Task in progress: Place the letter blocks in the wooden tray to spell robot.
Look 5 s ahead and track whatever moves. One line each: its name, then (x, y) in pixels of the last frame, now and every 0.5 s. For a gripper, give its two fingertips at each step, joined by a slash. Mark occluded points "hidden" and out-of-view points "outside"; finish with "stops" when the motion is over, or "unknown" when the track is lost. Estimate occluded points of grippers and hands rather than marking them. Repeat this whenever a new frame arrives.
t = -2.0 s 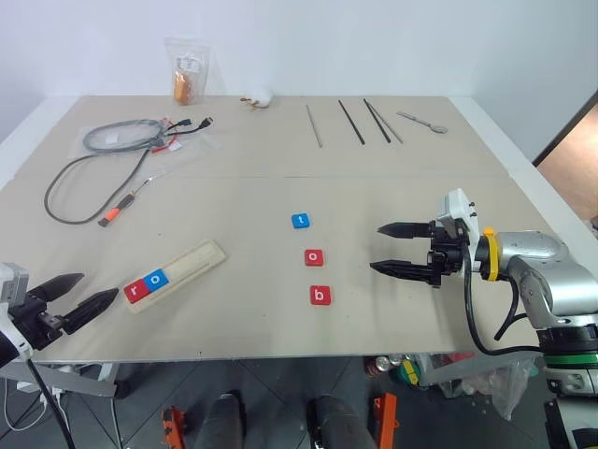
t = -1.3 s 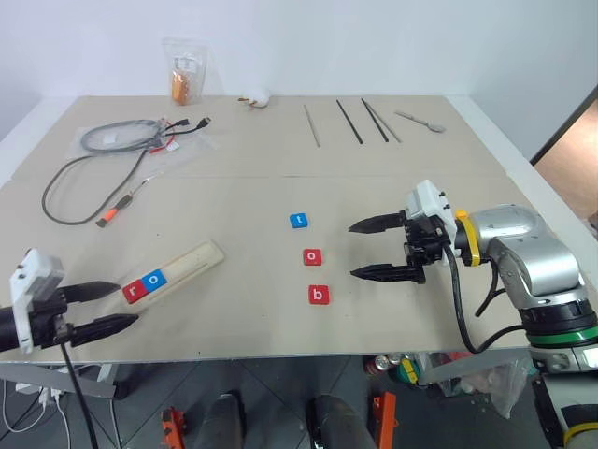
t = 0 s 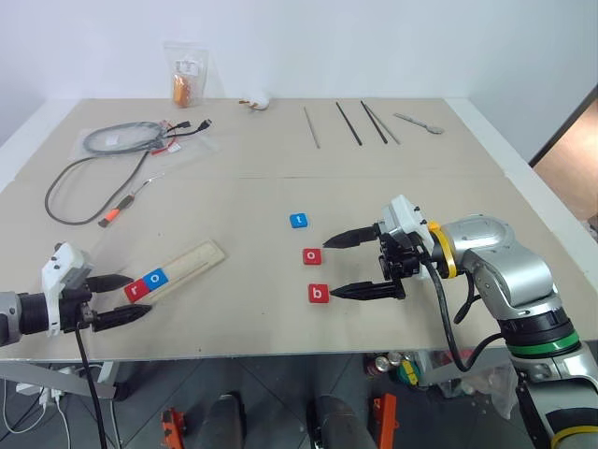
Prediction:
wooden tray: (174, 276) (176, 278) (182, 278) (179, 282) (180, 279) (185, 275) (188, 280) (196, 280) (211, 282) (224, 278) (234, 276)
red letter r block: (136, 290) (139, 294) (148, 289) (152, 295) (155, 294) (158, 288) (158, 293) (165, 290) (176, 284) (189, 276) (200, 272)
blue letter o block: (155, 279) (157, 283) (167, 279) (169, 282) (171, 280) (176, 276) (180, 281) (187, 280) (201, 280) (214, 274) (224, 272)
red letter b block: (319, 294) (319, 294) (319, 293) (317, 293) (318, 292) (319, 292) (316, 294) (318, 294) (318, 293) (325, 292) (334, 292)
red letter o block: (312, 256) (312, 256) (313, 256) (311, 256) (311, 256) (312, 256) (309, 257) (311, 257) (313, 256) (320, 256) (328, 256)
blue letter t block: (298, 221) (298, 221) (300, 221) (297, 221) (297, 221) (299, 221) (296, 222) (298, 222) (300, 221) (307, 221) (316, 222)
left gripper: (134, 280)/(152, 307) (137, 284)/(146, 303) (147, 276)/(158, 298) (146, 284)/(159, 316) (145, 285)/(158, 321) (148, 279)/(165, 311) (148, 285)/(161, 317) (156, 281)/(166, 314) (176, 271)/(172, 307) (191, 263)/(183, 298) (203, 259)/(193, 294)
right gripper: (322, 245)/(330, 293) (322, 243)/(328, 290) (322, 241)/(329, 288) (322, 238)/(328, 285) (323, 235)/(328, 282) (323, 231)/(327, 278) (322, 227)/(326, 274) (326, 227)/(331, 274) (346, 227)/(354, 276) stops

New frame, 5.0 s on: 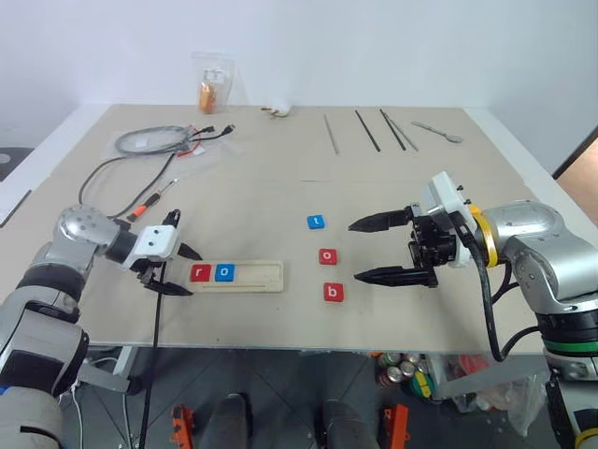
wooden tray: (234, 276) (249, 267) (249, 261) (243, 263) (241, 263) (237, 265) (235, 264) (234, 264) stops
red letter r block: (200, 272) (214, 263) (215, 257) (209, 258) (207, 258) (204, 259) (203, 258) (202, 259) (201, 259) stops
blue letter o block: (224, 272) (239, 263) (240, 258) (234, 259) (233, 259) (229, 260) (228, 259) (226, 260) stops
red letter b block: (334, 292) (335, 292) (329, 296) (329, 295) (328, 294) (324, 293) (322, 290) (321, 288) (320, 286) (293, 265) (261, 241)
red letter o block: (328, 256) (330, 256) (323, 259) (323, 257) (322, 257) (318, 256) (317, 255) stops
blue letter t block: (316, 222) (317, 220) (311, 221) (311, 221) (310, 221) (305, 221) (303, 220) (302, 220) (301, 221) hidden hidden
left gripper: (203, 259)/(193, 294) (217, 250)/(208, 283) (218, 244)/(209, 277) (213, 243)/(203, 278) (214, 231)/(205, 270) (211, 227)/(203, 272) (222, 282)/(215, 336) (225, 279)/(225, 331) (227, 276)/(235, 326) (208, 271)/(220, 317) (183, 263)/(199, 304)
right gripper: (348, 228)/(353, 276) (347, 228)/(352, 276) (348, 229)/(352, 277) (348, 230)/(352, 277) (349, 229)/(353, 275) (349, 228)/(351, 273) (339, 261)/(341, 301) (330, 268)/(330, 299) (320, 276)/(319, 297) (296, 256)/(292, 275) (265, 231)/(261, 251)

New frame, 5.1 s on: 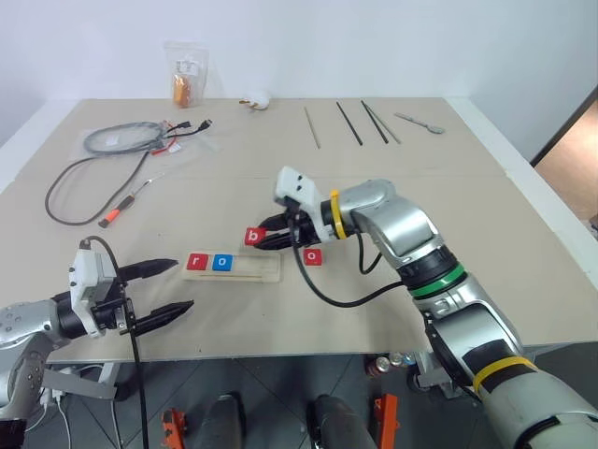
blue letter o block: (222, 263) (219, 263) (215, 262) stops
red letter b block: (255, 237) (244, 249) (236, 256) (226, 262) stops
red letter o block: (312, 256) (311, 256) (310, 256) (309, 256) (311, 256) (313, 256) (311, 256) (309, 256) (308, 256) (301, 252) (301, 252)
left gripper: (178, 262)/(194, 301) (181, 264)/(198, 304) (181, 266)/(200, 306) (181, 268)/(202, 308) (191, 268)/(210, 309) (202, 267)/(219, 310) (215, 264)/(231, 306) (229, 261)/(242, 303) (224, 262)/(238, 305) (219, 262)/(235, 303) (219, 260)/(235, 301)
right gripper: (259, 226)/(254, 246) (248, 239)/(244, 258) (239, 246)/(235, 265) (230, 252)/(226, 270) (242, 229)/(239, 258) (259, 214)/(255, 250) (291, 227)/(285, 261) (322, 240)/(314, 272) (315, 241)/(308, 269) (310, 255)/(309, 261) (308, 248)/(305, 263)

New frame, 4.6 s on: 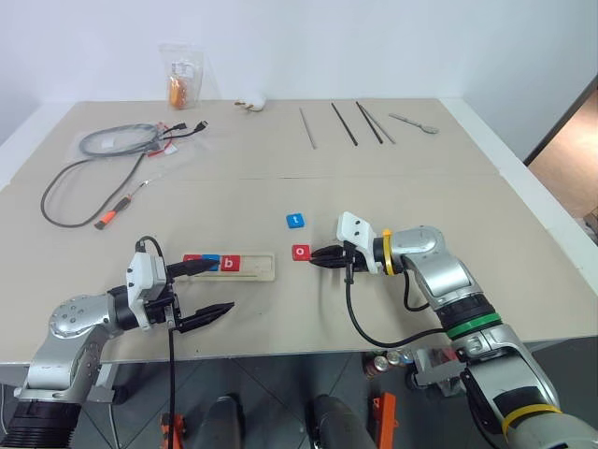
red letter o block: (301, 252) (301, 252) (302, 252) (300, 251) (281, 253) (257, 258) (249, 262) stops
left gripper: (219, 262)/(235, 303) (219, 260)/(235, 301) (219, 258)/(235, 299) (218, 257)/(233, 298) (205, 260)/(221, 300) (189, 263)/(207, 304) (189, 258)/(210, 296) (192, 254)/(214, 291) (197, 253)/(219, 291) (201, 255)/(223, 294) (203, 258)/(224, 298)
right gripper: (310, 254)/(309, 261) (308, 247)/(303, 264) (304, 242)/(299, 264) (301, 243)/(296, 261) (284, 245)/(279, 263) (260, 248)/(256, 267) (250, 251)/(249, 270) (246, 250)/(245, 275) (250, 235)/(248, 266) (259, 220)/(255, 245) (256, 235)/(254, 244)

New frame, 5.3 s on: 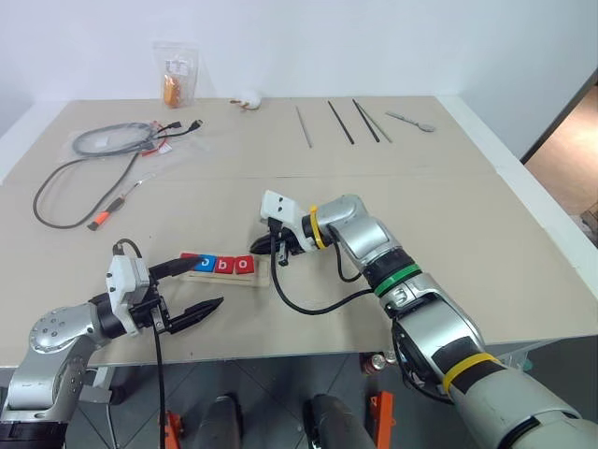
blue letter t block: hidden hidden hidden (291, 221) (291, 221) (291, 221) (291, 221) (285, 222) (280, 230) (275, 243) (271, 256)
left gripper: (203, 258)/(223, 298) (203, 257)/(224, 297) (205, 253)/(226, 293) (217, 243)/(236, 287) (227, 239)/(243, 284) (231, 248)/(247, 292) (226, 246)/(244, 290) (224, 244)/(243, 288) (217, 249)/(235, 292) (204, 258)/(223, 300) (194, 263)/(214, 305)
right gripper: (250, 248)/(249, 252) (249, 251)/(248, 254) (256, 242)/(255, 246) (291, 199)/(287, 211) (316, 202)/(302, 228) (305, 212)/(291, 239) (298, 207)/(281, 232) (291, 215)/(282, 230) (286, 224)/(281, 238) (282, 234)/(278, 251) (278, 246)/(276, 264)

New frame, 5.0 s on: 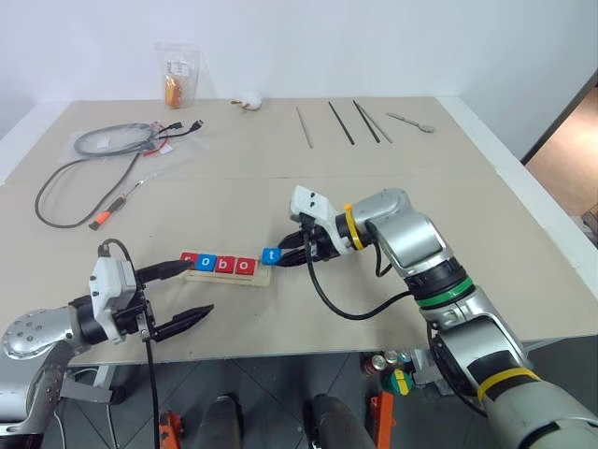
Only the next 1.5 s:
red letter o block: (246, 267) (242, 266) (238, 265) (234, 265)
blue letter t block: (271, 256) (264, 259) (258, 261) (251, 263)
left gripper: (194, 263)/(214, 305) (190, 259)/(212, 300) (186, 255)/(209, 294) (182, 251)/(207, 288)
right gripper: (278, 246)/(276, 264) (271, 248)/(268, 266) (264, 251)/(261, 268) (257, 253)/(254, 270)

